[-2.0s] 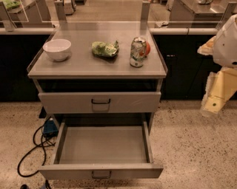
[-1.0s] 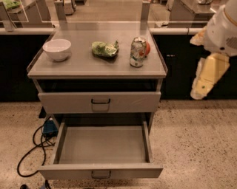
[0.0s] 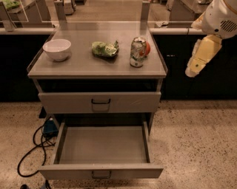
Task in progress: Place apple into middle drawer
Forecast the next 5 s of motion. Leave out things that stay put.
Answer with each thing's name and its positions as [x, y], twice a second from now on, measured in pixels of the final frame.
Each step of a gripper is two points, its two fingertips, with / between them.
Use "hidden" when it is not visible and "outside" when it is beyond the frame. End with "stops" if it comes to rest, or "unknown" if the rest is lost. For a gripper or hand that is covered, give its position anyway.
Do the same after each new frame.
robot gripper: [190, 74]/[193, 25] [182, 77]/[188, 38] [165, 71]/[173, 46] [156, 59]/[160, 43] [156, 52]/[162, 40] [159, 47]/[171, 37] [162, 43]/[180, 34] [156, 45]/[175, 34] [151, 47]/[170, 34] [144, 49]/[163, 36] [137, 53]/[151, 40]

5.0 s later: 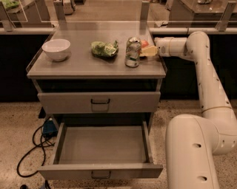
red apple: [142, 47] [141, 46] [141, 46] [140, 45] [139, 44] [139, 44] [141, 44] [157, 37] [186, 21] [202, 23] [200, 29]
robot gripper: [137, 53]/[151, 40] [134, 54]/[144, 40] [133, 54]/[142, 41] [133, 53]/[141, 41] [133, 52]/[139, 41] [134, 51]/[138, 41] [135, 51]/[140, 42] [149, 45]/[155, 34] [176, 31]/[183, 21] [188, 35]/[198, 22] [187, 40]/[197, 27]

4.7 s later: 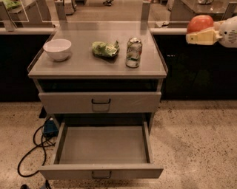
red apple: [200, 27] [200, 29] [200, 38] [199, 58] [188, 81] [173, 104] [158, 127] [153, 132] [151, 133] [141, 134] [137, 136]
robot gripper: [187, 38]/[197, 25] [187, 41]/[197, 28] [186, 51]/[196, 35] [185, 71]/[196, 55] [176, 93]/[186, 77] [163, 116]/[171, 100] [150, 140]/[157, 123] [144, 143]/[152, 128] [143, 144]/[150, 129] [133, 143]/[141, 129] [129, 145]/[137, 132]

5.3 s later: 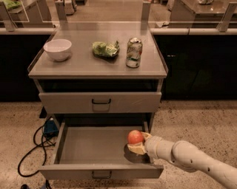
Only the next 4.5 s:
red apple: [136, 138] [132, 136] [129, 135] [128, 136] [126, 135] [125, 138] [124, 140] stops
robot gripper: [128, 147]/[136, 134] [125, 145]/[131, 133] [122, 143]/[127, 131] [122, 144]/[127, 133] [121, 143]/[125, 131] [120, 145]/[124, 134] [119, 148]/[124, 137] stops

